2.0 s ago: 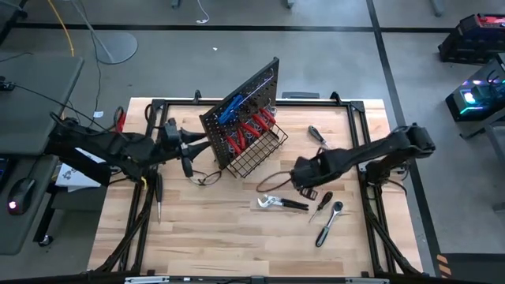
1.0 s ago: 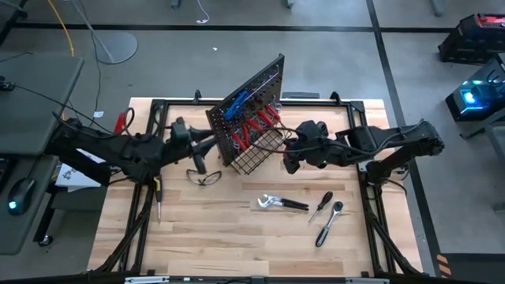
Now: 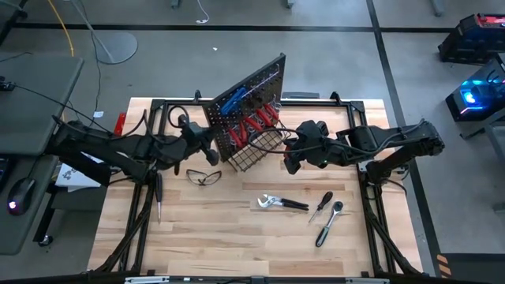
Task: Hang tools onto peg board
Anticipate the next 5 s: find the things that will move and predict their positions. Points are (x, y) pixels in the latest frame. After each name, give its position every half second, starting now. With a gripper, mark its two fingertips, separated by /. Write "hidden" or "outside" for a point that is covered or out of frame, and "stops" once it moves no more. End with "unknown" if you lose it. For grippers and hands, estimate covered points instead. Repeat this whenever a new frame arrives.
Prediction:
black pegboard with wire basket: (246, 113) (242, 108) (237, 105) stops
red-handled pliers: (267, 115) (261, 113) (254, 111) (252, 110) (255, 109) (259, 107) (255, 109) (252, 112) (250, 115) (251, 119) (252, 124)
robot's left gripper: (221, 126)/(221, 126) (212, 118)/(212, 118) (198, 108)/(198, 108) (190, 104)/(190, 104) (220, 125)/(222, 129) (241, 111)/(251, 124) (245, 109)/(255, 122) (242, 106)/(252, 117) (244, 109)/(246, 111) (240, 108)/(242, 110) (244, 124)/(245, 126)
robot's right gripper: (285, 142)/(285, 142) (285, 142)/(285, 142) (285, 142)/(285, 142) (284, 139)/(284, 139) (264, 115)/(264, 115) (264, 95)/(264, 95) (254, 106)/(254, 106) (246, 111)/(246, 111) (247, 108)/(247, 108) (250, 105)/(251, 107) (270, 131)/(274, 122)

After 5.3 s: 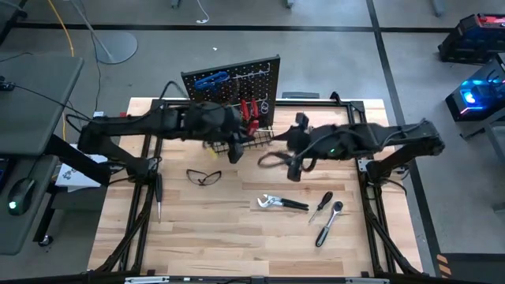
red-handled pliers: (252, 127) (256, 132) (260, 137) (261, 139) (273, 136) (286, 117) (277, 89) (269, 84) (267, 87) (266, 89) (263, 92)
robot's left gripper: (253, 135)/(253, 137) (259, 142)/(260, 143) (259, 145)/(260, 146) (259, 145)/(260, 147) (247, 142)/(250, 151) (228, 135)/(232, 144) (223, 137)/(226, 146) (220, 140)/(223, 151) stops
robot's right gripper: (269, 152)/(271, 140) (264, 151)/(267, 141) (264, 145)/(267, 137) (262, 142)/(262, 141) (278, 139)/(278, 139) (282, 127)/(282, 127) (271, 87)/(271, 87) (265, 82)/(265, 82) (266, 85)/(266, 85) (262, 88)/(262, 88) (260, 89)/(260, 89)

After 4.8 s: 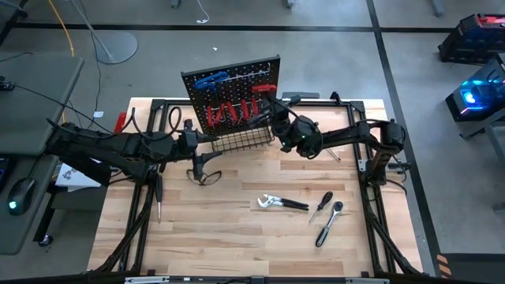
red-handled pliers: (264, 92) (262, 92) (260, 94) (260, 98) (260, 104) (260, 106) (260, 107) stops
robot's right gripper: (262, 89)/(262, 89) (259, 89)/(259, 89) (259, 92)/(259, 92) (256, 96)/(262, 92) (264, 100)/(276, 96) (260, 104)/(272, 100) (263, 117)/(275, 113) (278, 183)/(286, 178) (312, 141)/(322, 137) (309, 137)/(317, 132) (313, 142)/(316, 139)

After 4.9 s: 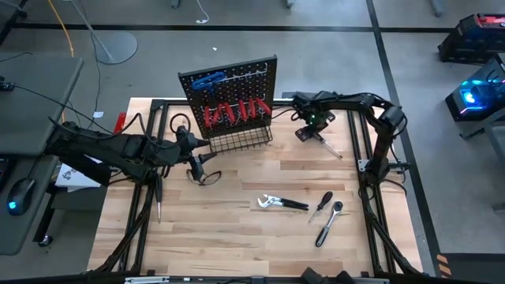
grey-handled screwdriver: (323, 140) (328, 146) (294, 143) (277, 105) (240, 75) (230, 76) (237, 68) (236, 68) (235, 68) (235, 73) (233, 74)
robot's left gripper: (211, 143)/(216, 153) (213, 151)/(217, 162) (213, 158)/(215, 170) (213, 150)/(215, 162) (210, 136)/(212, 149) (210, 134)/(212, 148) (212, 128)/(216, 142) (222, 133)/(227, 145) (222, 129)/(227, 142) stops
robot's right gripper: (310, 142)/(317, 138) (316, 144)/(319, 141) (291, 149)/(293, 147) (278, 99)/(276, 95) (237, 70)/(239, 65) (227, 66)/(230, 63) (233, 59)/(238, 56) (233, 57)/(237, 54) (229, 59)/(233, 56) (225, 62)/(237, 52) (228, 62)/(241, 51)

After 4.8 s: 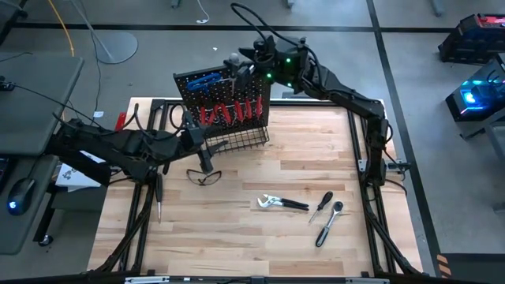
long black-handled screwdriver: (159, 196) (159, 196) (159, 196) (159, 196) (159, 196) (159, 196) (157, 194) (158, 194) (174, 201) (195, 210) (210, 211)
safety glasses: (204, 177) (204, 177) (204, 177) (204, 177) (204, 177) (204, 177) (204, 177) (204, 177) (208, 175) (214, 173) (216, 172)
robot's left gripper: (222, 127)/(227, 140) (218, 124)/(223, 137) (205, 149)/(208, 160) (163, 195)/(172, 200) (164, 194)/(174, 194) (152, 190)/(160, 190) (150, 191)/(158, 191) (154, 191)/(161, 191) (172, 195)/(176, 195) (198, 212)/(202, 212) (209, 220)/(211, 221)
robot's right gripper: (225, 62)/(238, 51) (235, 64)/(248, 53) (260, 68)/(273, 55) (278, 82)/(292, 70) (285, 78)/(299, 65) (288, 73)/(301, 61) (288, 72)/(302, 60) (288, 74)/(302, 63) (288, 76)/(302, 65) (287, 78)/(301, 68) (286, 80)/(299, 69)

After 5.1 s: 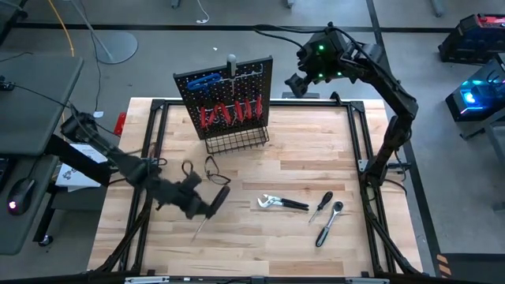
long black-handled screwdriver: (212, 211) (244, 129) (249, 90) (250, 89) (250, 87) (267, 78) (250, 65) (245, 63) stops
robot's left gripper: (213, 212)/(214, 214) (246, 132)/(248, 137) (252, 91)/(254, 96) (253, 91)/(254, 97) (253, 91)/(255, 96) (228, 84)/(235, 100) (211, 91)/(219, 105) (216, 93)/(224, 106) (221, 93)/(229, 106) stops
robot's right gripper: (285, 82)/(297, 71) (290, 77)/(296, 64) (272, 89)/(268, 72) (247, 93)/(245, 75) (243, 89)/(243, 83) (267, 75)/(267, 70) (241, 56)/(244, 53) (238, 56)/(243, 53) (238, 55)/(242, 52) (237, 55)/(245, 49) (237, 59)/(249, 49)

